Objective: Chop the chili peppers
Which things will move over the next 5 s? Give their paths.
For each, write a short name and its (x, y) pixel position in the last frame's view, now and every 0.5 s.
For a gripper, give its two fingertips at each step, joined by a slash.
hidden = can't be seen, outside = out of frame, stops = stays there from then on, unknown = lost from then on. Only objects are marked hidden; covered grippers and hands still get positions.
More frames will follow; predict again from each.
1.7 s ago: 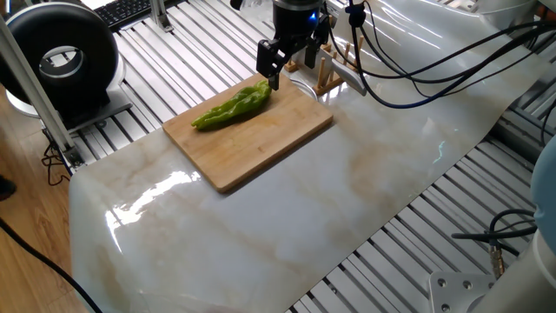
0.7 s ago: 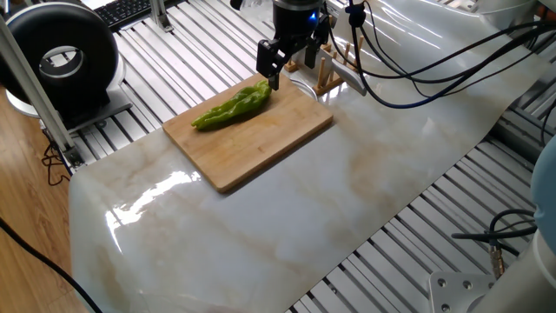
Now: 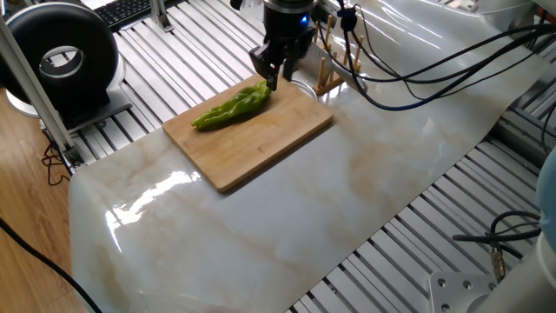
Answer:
gripper: (271, 90)/(285, 81) (272, 85)/(273, 85) (271, 85)/(271, 84) (271, 84)/(272, 83) (275, 80)/(276, 79) (287, 76)/(287, 75) (294, 80)/(295, 80) (310, 78)/(311, 77) (313, 83)/(313, 82) (309, 86)/(309, 86) (297, 75)/(297, 74)

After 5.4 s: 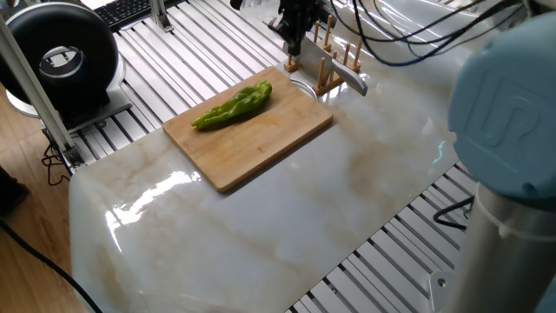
gripper: (292, 56)/(292, 56) (288, 54)/(288, 53) (290, 35)/(291, 35) (291, 22)/(298, 19) (295, 26)/(309, 19) (303, 31)/(317, 23) (307, 36)/(321, 27) (311, 40)/(324, 31) (314, 42)/(326, 33) (313, 47)/(325, 39) (315, 55)/(326, 47)

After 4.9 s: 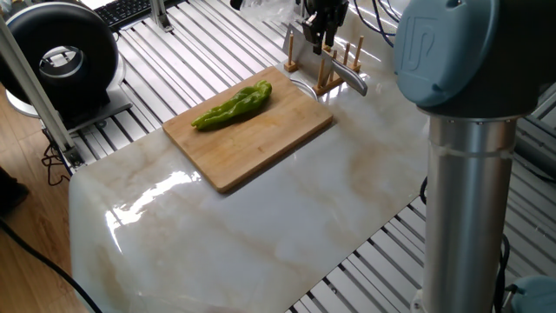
gripper: (314, 54)/(326, 46) (316, 59)/(327, 51) (316, 63)/(326, 56) (316, 64)/(327, 57) (315, 65)/(325, 59) (315, 66)/(325, 60) (315, 67)/(324, 62) stops

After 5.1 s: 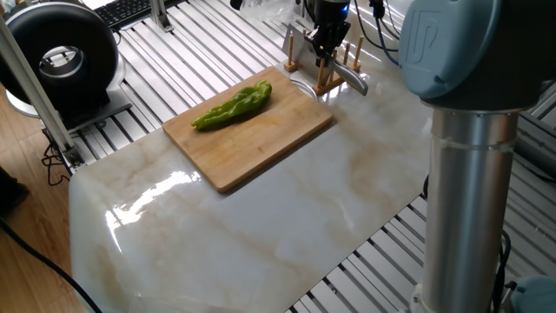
steel cleaver: (320, 60) (320, 60) (320, 60) (319, 60) (318, 59) (321, 56) (321, 49) (318, 35) (310, 19) (295, 15) (292, 20)
gripper: (315, 68)/(322, 65) (316, 67)/(322, 64) (316, 67)/(322, 64) (316, 67)/(321, 64) (319, 66)/(320, 65) (319, 63)/(319, 63) (319, 54)/(319, 54) (318, 37)/(319, 37) (309, 19)/(310, 19) (297, 19)/(297, 18) (301, 23)/(301, 23)

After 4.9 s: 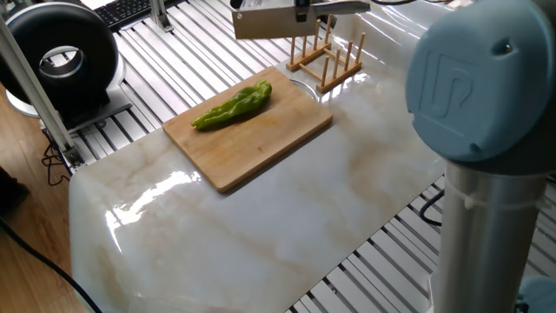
steel cleaver: (292, 19) (292, 25) (282, 26) (266, 31) (258, 39) (253, 47) (255, 47) (256, 50) (257, 53) (258, 57) (259, 62)
gripper: (299, 22)/(299, 21) (302, 25)/(302, 24) (287, 33)/(287, 32) (271, 35)/(271, 35) (258, 44)/(258, 44) (252, 53)/(253, 53) (255, 53)/(256, 53) (260, 54)/(260, 53) (257, 60)/(257, 59) (260, 63)/(261, 63) (260, 68)/(261, 67)

